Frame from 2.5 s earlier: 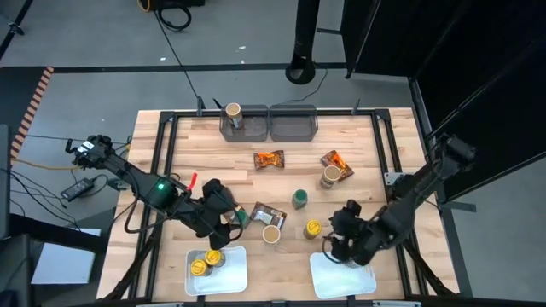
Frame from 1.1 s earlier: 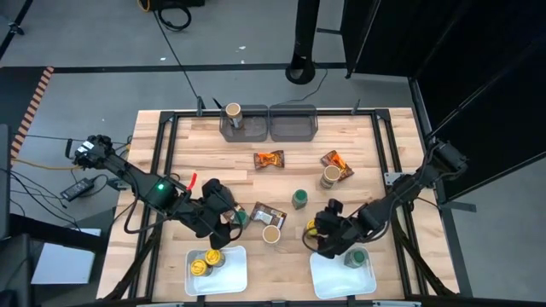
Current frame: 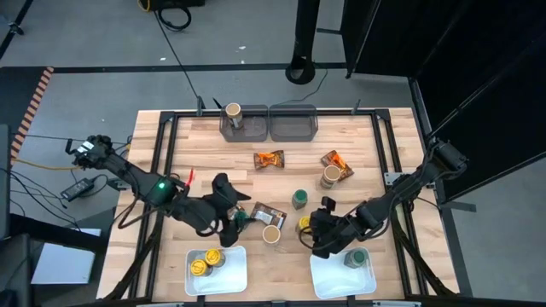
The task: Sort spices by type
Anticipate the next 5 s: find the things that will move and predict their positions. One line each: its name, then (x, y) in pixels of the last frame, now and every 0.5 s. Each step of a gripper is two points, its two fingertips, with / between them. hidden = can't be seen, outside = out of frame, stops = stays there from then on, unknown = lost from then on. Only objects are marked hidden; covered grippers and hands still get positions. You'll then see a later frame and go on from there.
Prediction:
yellow-lidded spice jar: (305, 226) (293, 217) (282, 207) (275, 201) (274, 202) (275, 203) (275, 203) (273, 203) (272, 202) (247, 221) (230, 253)
robot's left gripper: (251, 197)/(256, 218) (268, 193)/(269, 216) (273, 195)/(273, 218) (275, 188)/(277, 211) (280, 190)/(280, 213) (283, 194)/(283, 214) (284, 196)/(284, 212) (283, 194)/(284, 210) (281, 192)/(282, 208) (253, 213)/(253, 229) (238, 248)/(236, 264)
robot's right gripper: (303, 231)/(305, 220) (291, 223)/(292, 212) (279, 211)/(281, 198) (274, 207)/(276, 195) (273, 207)/(275, 195) (274, 208)/(276, 195) (274, 208)/(276, 195) (274, 208)/(276, 193) (283, 210)/(284, 195) (290, 215)/(292, 200) (288, 216)/(290, 201)

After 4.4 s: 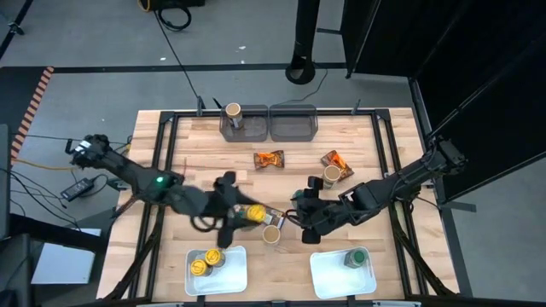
yellow-lidded spice jar: (251, 213) (231, 251) (225, 262) (224, 271) (224, 272) (217, 276) (211, 279) stops
robot's left gripper: (260, 204)/(260, 219) (240, 240)/(238, 257) (225, 248)/(226, 264) (225, 258)/(227, 272) (224, 261)/(226, 275) (226, 264)/(229, 278) (227, 268)/(229, 287) (223, 263)/(224, 283) (209, 228)/(210, 248) (199, 204)/(200, 225) (199, 204)/(200, 224)
robot's right gripper: (290, 215)/(291, 200) (289, 216)/(291, 201) (288, 217)/(290, 202) (288, 218)/(290, 203) (288, 218)/(290, 203) (288, 217)/(290, 203) (287, 214)/(289, 200) (287, 214)/(289, 199) (280, 215)/(281, 201) (272, 235)/(270, 215) (267, 246)/(266, 222)

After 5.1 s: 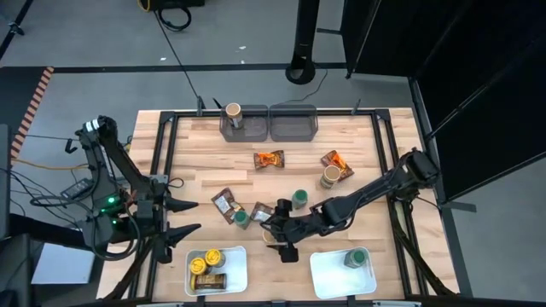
tan-lidded spice jar: (271, 235) (271, 235) (271, 235) hidden (255, 148) (256, 108) (255, 110) (258, 115) stops
robot's left gripper: (199, 204)/(200, 224) (199, 204)/(200, 224) (199, 204)/(201, 225) (197, 198)/(201, 218) (193, 189)/(199, 208) (192, 189)/(199, 208) (195, 184)/(203, 202) (195, 182)/(204, 200) stops
robot's right gripper: (267, 247)/(266, 222) (268, 248)/(267, 224) (269, 243)/(268, 225) (264, 227)/(266, 209) (249, 142)/(257, 126) (254, 107)/(264, 95) (248, 113)/(257, 103) (252, 116)/(262, 105) (256, 106)/(264, 92) (296, 170)/(293, 151) (299, 203)/(293, 185)

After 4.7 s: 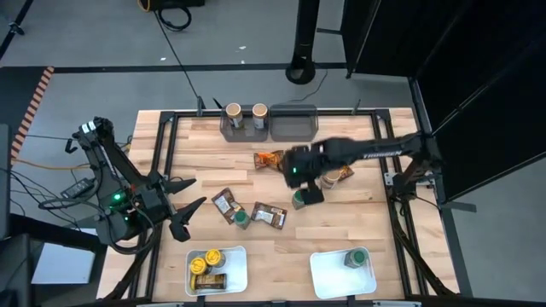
green-lidded spice jar: (299, 200) (299, 200) (299, 200) (310, 205) (318, 209) (318, 209) (319, 208) (313, 202) (314, 214) (320, 237) (326, 259)
robot's right gripper: (299, 192)/(294, 173) (299, 205)/(294, 187) (300, 202)/(296, 186) (299, 196)/(298, 190) (306, 204)/(306, 200) (304, 210)/(307, 191) (304, 208)/(306, 197) (296, 196)/(298, 186) (301, 196)/(307, 184) (317, 239)/(323, 226) (323, 253)/(329, 241)

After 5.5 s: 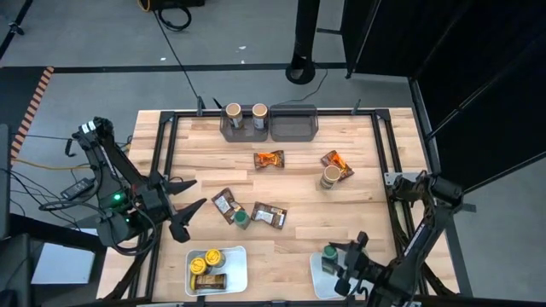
robot's left gripper: (197, 181)/(206, 198) (197, 180)/(205, 197) (199, 174)/(209, 190) (200, 171)/(210, 187) (200, 172)/(211, 188) stops
robot's right gripper: (324, 257)/(330, 245) (325, 267)/(330, 254) (320, 267)/(325, 254) (318, 267)/(323, 254) (318, 269)/(325, 250) (320, 262)/(327, 240) (301, 208)/(309, 187) (248, 231)/(247, 207) (232, 229)/(234, 207) (233, 225)/(236, 205) (235, 223)/(237, 211)

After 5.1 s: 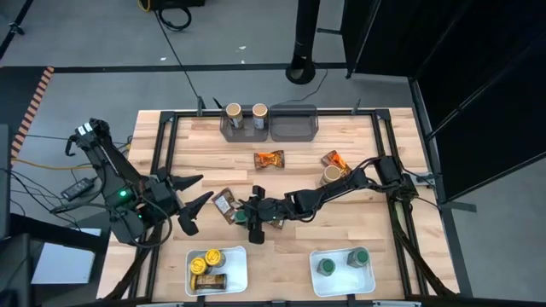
green-lidded spice jar: (241, 218) (256, 208) (309, 230) (340, 261) (353, 268) (348, 269) stops
robot's right gripper: (235, 223)/(237, 211) (249, 212)/(250, 197) (303, 237)/(303, 221) (337, 263)/(339, 247) (347, 267)/(352, 255) (343, 270)/(350, 260) (336, 267)/(343, 257) (334, 273)/(346, 255) (338, 270)/(351, 250) (320, 219)/(335, 201) (338, 167)/(358, 159)

